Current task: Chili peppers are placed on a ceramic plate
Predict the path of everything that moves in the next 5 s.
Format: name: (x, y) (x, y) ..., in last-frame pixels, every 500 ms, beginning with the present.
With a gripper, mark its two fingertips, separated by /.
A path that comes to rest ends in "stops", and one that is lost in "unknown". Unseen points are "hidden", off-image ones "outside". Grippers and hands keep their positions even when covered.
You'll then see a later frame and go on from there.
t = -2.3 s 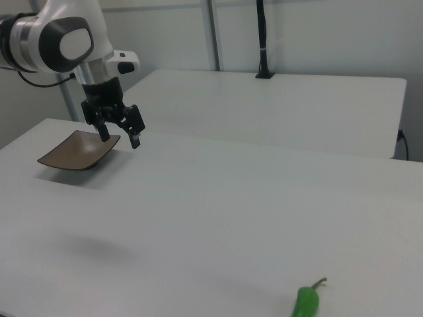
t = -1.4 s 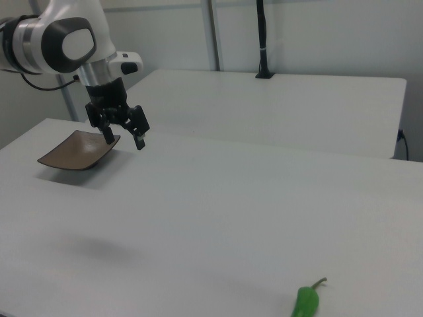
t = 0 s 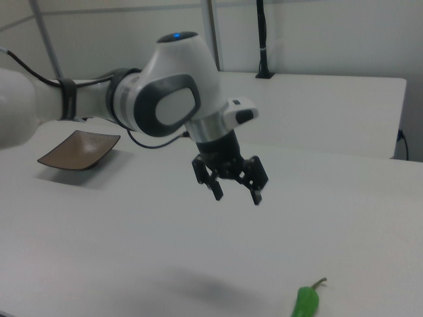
green chili pepper: (305, 308) (305, 308) (305, 308) (305, 308) (305, 308) (304, 307) (299, 305) (290, 296) (257, 249) (225, 201) (191, 158)
gripper: (258, 201)/(222, 198) (278, 237)/(241, 230) (295, 271)/(255, 261) (305, 299)/(265, 286) outside/(271, 303) outside/(277, 316) outside outside/(288, 314) (279, 268)/(265, 262) (242, 209)/(231, 203) (195, 168)/(187, 162)

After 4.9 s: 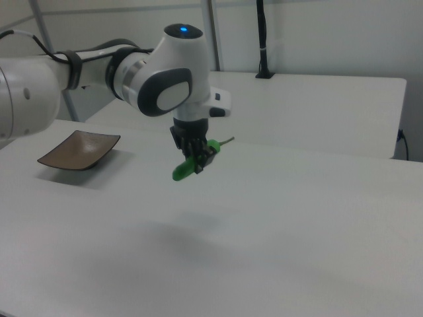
green chili pepper: (196, 160) (160, 143) (127, 129) (107, 132) (91, 125) (87, 133) (86, 144) (85, 149) stops
gripper: (199, 172)/(191, 165) (167, 150)/(161, 144) (127, 139)/(122, 133) (108, 142)/(104, 136) (93, 133)/(89, 126) (87, 142)/(83, 134) (85, 149)/(75, 131) (91, 149)/(78, 131) (100, 156)/(80, 146) (114, 156)/(89, 152) (131, 154)/(104, 149)

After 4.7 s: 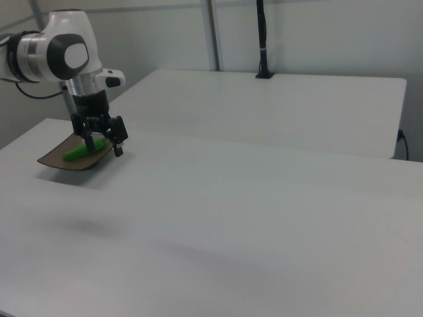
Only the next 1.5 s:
gripper: (119, 155)/(94, 150) (134, 153)/(107, 146) (137, 154)/(109, 144) (139, 155)/(110, 146)

